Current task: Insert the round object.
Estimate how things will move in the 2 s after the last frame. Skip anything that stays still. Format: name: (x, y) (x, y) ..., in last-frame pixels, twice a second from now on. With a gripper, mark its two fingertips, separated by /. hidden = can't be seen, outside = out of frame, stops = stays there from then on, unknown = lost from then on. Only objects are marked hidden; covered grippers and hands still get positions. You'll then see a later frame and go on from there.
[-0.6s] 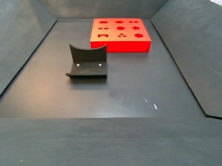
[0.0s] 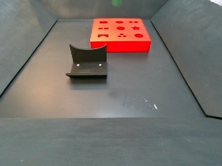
green cylinder peg: (117, 1) (125, 7) (122, 9) (122, 14) (122, 17)
robot gripper: outside (120, 1)/(131, 2) (117, 4)/(128, 5) (117, 11)/(128, 11) (117, 14)/(127, 15)

